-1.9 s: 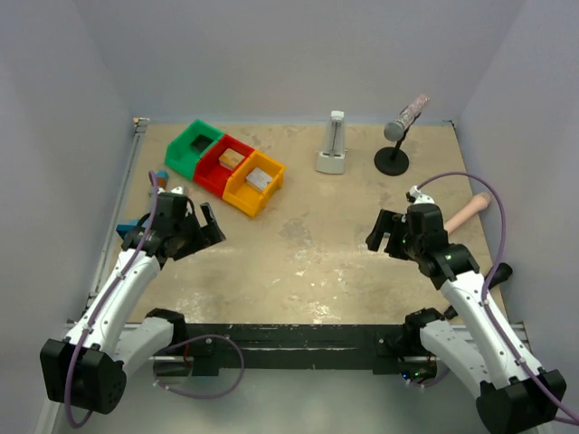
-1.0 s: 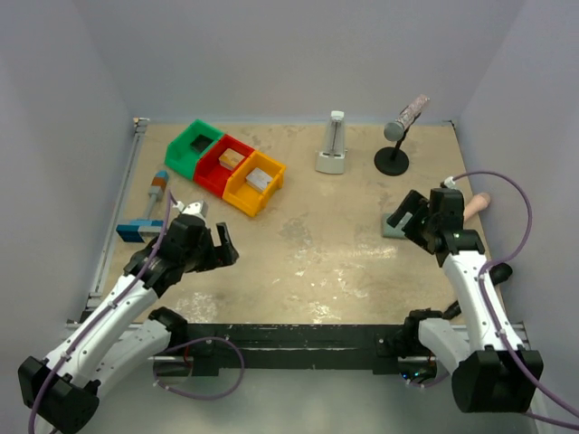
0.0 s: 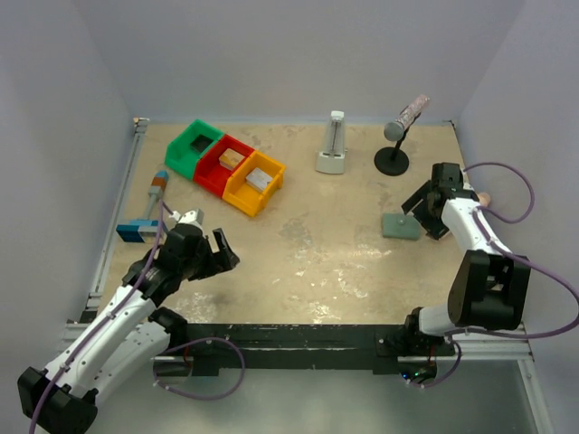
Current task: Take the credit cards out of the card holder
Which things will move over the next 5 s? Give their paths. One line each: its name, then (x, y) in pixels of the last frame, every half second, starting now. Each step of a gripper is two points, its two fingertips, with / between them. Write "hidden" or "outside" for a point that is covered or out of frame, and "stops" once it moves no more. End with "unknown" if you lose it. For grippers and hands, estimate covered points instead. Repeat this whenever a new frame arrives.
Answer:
robot's left gripper: (213, 268)/(239, 260) (223, 268)/(247, 260) (228, 271)/(250, 263) (230, 270)/(250, 262) (233, 268)/(253, 260) (295, 231)/(315, 225) (358, 211)/(372, 207) (377, 220)/(387, 217) (384, 224)/(393, 222) (383, 227)/(390, 225) (388, 228)/(389, 228)
robot's right gripper: (408, 213)/(427, 232) (405, 211)/(420, 232) (404, 211)/(417, 232) (403, 213)/(413, 225) (403, 208)/(414, 219) (412, 217)/(425, 230) (405, 236)/(417, 248) (402, 244)/(414, 254) (399, 251)/(411, 262) stops

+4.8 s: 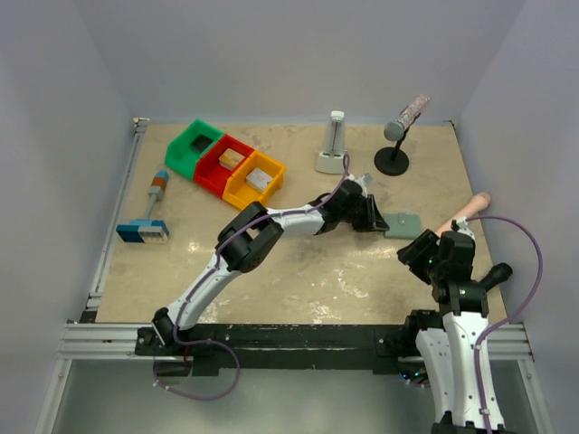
green card holder: (402, 226) (395, 231) (339, 251) (307, 269) stops
robot's left gripper: (387, 228)/(390, 228) (379, 232)/(379, 232) (321, 253)/(321, 253) (283, 276)/(283, 276) (291, 263)/(291, 263) (278, 241)/(294, 245) (283, 287)/(283, 287) (294, 277)/(294, 277) (295, 271)/(295, 271) (295, 260)/(295, 260) (283, 270)/(283, 270)
robot's right gripper: (399, 251)/(411, 261) (398, 251)/(411, 261) (380, 252)/(393, 259) (346, 278)/(362, 277) (324, 267)/(343, 262) (327, 258)/(346, 253) (329, 252)/(333, 252) (329, 254)/(336, 255) (328, 264)/(334, 265) (326, 276)/(333, 277) (318, 274)/(336, 278)

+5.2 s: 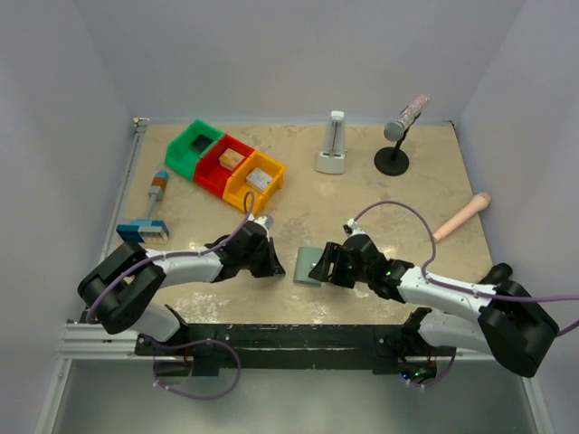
robot's left gripper: (285, 273)/(285, 273) (286, 274)/(286, 274) (288, 274)/(288, 274) (288, 274)/(288, 274) (266, 269)/(271, 267) (274, 264)/(285, 263) (288, 270)/(294, 271) (297, 267)/(299, 270) stops
robot's right gripper: (309, 275)/(325, 279) (307, 275)/(320, 279) (309, 276)/(316, 279) (312, 276)/(312, 276) (319, 274)/(319, 274) (322, 278)/(322, 278) (317, 283)/(317, 283) (315, 285)/(315, 285) stops

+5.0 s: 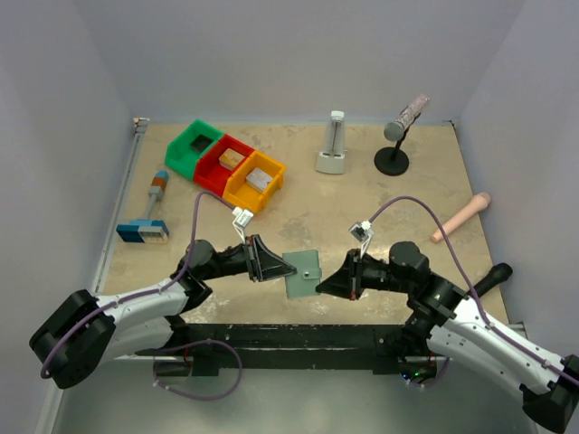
green card holder: (302, 274) (298, 261) (289, 260) (284, 261) (288, 264) (291, 268) stops
robot's left gripper: (295, 269)/(296, 270) (297, 255)/(299, 256) (273, 257)/(276, 257) (278, 258)/(282, 257) (285, 262)/(289, 260) (288, 265)/(291, 263) (289, 266)/(292, 265) stops
robot's right gripper: (317, 288)/(317, 288) (327, 274)/(339, 267) (318, 247)/(346, 238) (304, 259)/(326, 249) (291, 266)/(310, 256) (296, 268)/(312, 259) (299, 267)/(310, 262) (302, 266)/(306, 263) (304, 265)/(304, 265) stops

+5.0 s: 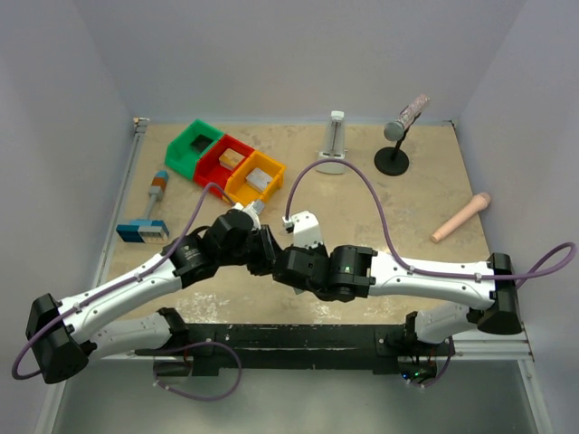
green card holder: (294, 270) (297, 270) (299, 274) (300, 280) (301, 288) (300, 296) (294, 299) (290, 301) (292, 296) (295, 291) (303, 286)
robot's left gripper: (292, 267)/(295, 266) (291, 268)/(294, 266) (292, 274)/(295, 274) (295, 277)/(295, 278) (293, 284)/(292, 286) (292, 290)/(290, 292) (285, 295)/(283, 297) (279, 293)/(276, 295) (283, 281)/(280, 284) stops
robot's right gripper: (307, 266)/(307, 266) (320, 264)/(320, 264) (329, 263)/(341, 259) (304, 291)/(309, 284) (312, 293)/(317, 288) (312, 298)/(320, 287) (310, 299)/(317, 285) (301, 293)/(306, 277) (306, 292)/(310, 275) (293, 296)/(299, 279) (288, 292)/(288, 291)

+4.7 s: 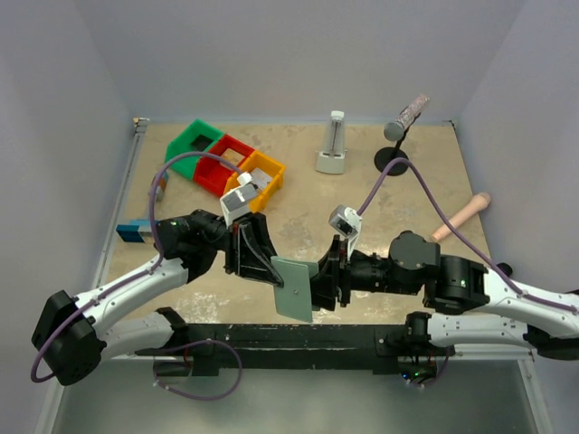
green card holder: (296, 288) (309, 284) (321, 281) (321, 275) (313, 269) (313, 276) (310, 275) (309, 273) (306, 274) (302, 276) (297, 277)
robot's left gripper: (286, 280)/(282, 283) (290, 275)/(282, 282) (298, 253)/(288, 264) (254, 236)/(276, 227) (269, 259)/(284, 259) (273, 259)/(280, 270) (274, 261)/(277, 277) (275, 263)/(276, 280) (268, 263)/(272, 283) (273, 264)/(275, 282) (275, 274)/(275, 276)
robot's right gripper: (291, 293)/(294, 284) (292, 291)/(292, 291) (314, 282)/(314, 282) (327, 271)/(327, 271) (329, 273)/(329, 273) (323, 280)/(323, 280) (320, 280)/(320, 280) (315, 281)/(316, 281) (313, 284)/(313, 284) (307, 289)/(307, 289) (305, 292)/(305, 292)

